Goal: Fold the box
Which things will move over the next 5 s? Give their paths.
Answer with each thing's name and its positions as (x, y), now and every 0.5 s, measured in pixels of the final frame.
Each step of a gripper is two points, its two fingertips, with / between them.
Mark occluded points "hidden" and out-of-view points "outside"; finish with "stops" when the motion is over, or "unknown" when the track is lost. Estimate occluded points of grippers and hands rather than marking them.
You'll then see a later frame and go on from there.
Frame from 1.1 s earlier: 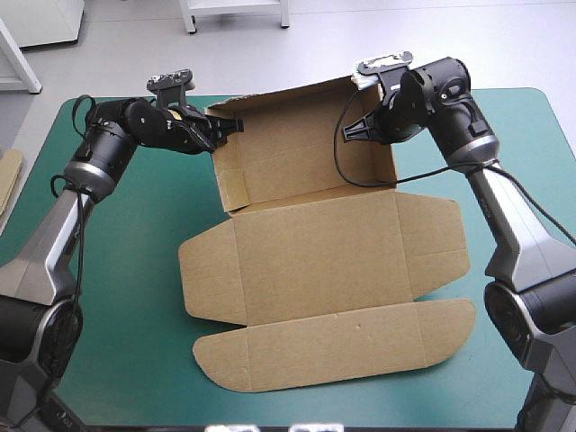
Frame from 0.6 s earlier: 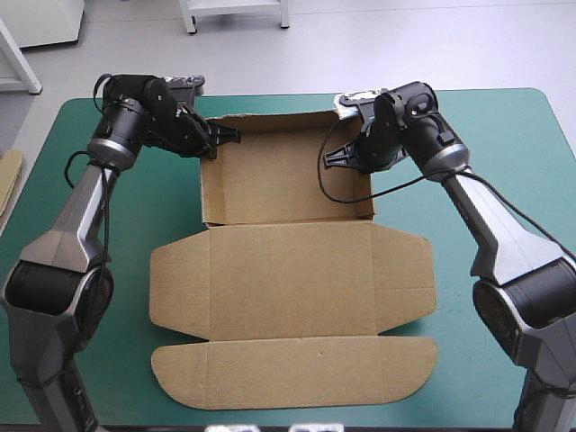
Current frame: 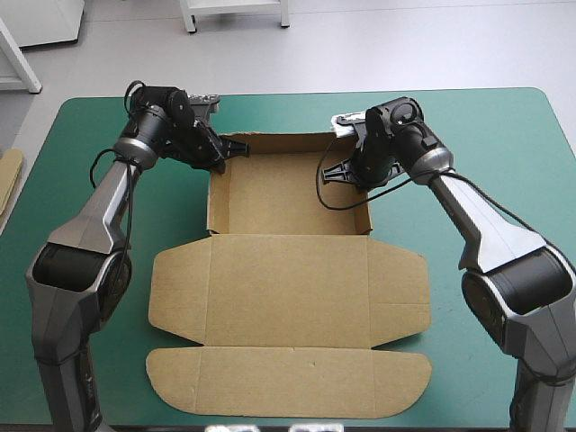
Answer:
brown cardboard box with lid: (289, 283) (291, 277) (292, 276) (293, 275) (293, 270) (293, 268) (293, 267) (293, 267) (293, 267) (299, 266) (319, 263)
left gripper: (214, 171)/(221, 174) (215, 172)/(224, 175) (207, 170)/(240, 174) (204, 166)/(245, 171) (209, 152)/(242, 161) (221, 128)/(237, 147) (208, 170)/(225, 187) (180, 236)/(207, 246) (157, 244)/(190, 257) stops
right gripper: (359, 192)/(367, 190) (356, 189)/(366, 187) (339, 197)/(374, 190) (340, 180)/(379, 174) (346, 159)/(384, 153) (352, 143)/(389, 137) (355, 141)/(392, 135) (355, 147)/(392, 140) (346, 158)/(383, 152) (343, 177)/(377, 172) (367, 172)/(388, 169)

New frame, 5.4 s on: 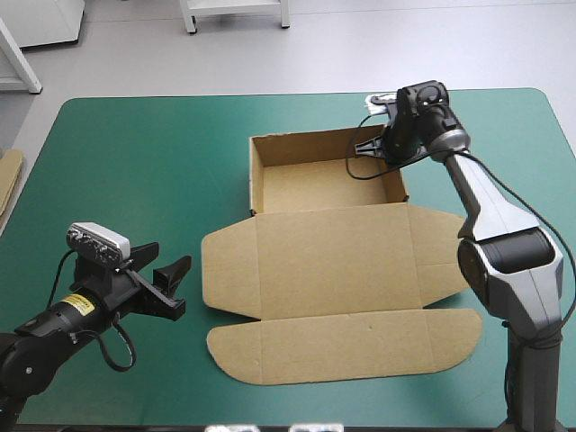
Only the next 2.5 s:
brown cardboard box with lid: (337, 259) (411, 234) (471, 232) (508, 236) (503, 239) (500, 240)
right gripper: (390, 168)/(399, 166) (490, 159)/(499, 159) (557, 166)/(566, 166) outside outside outside

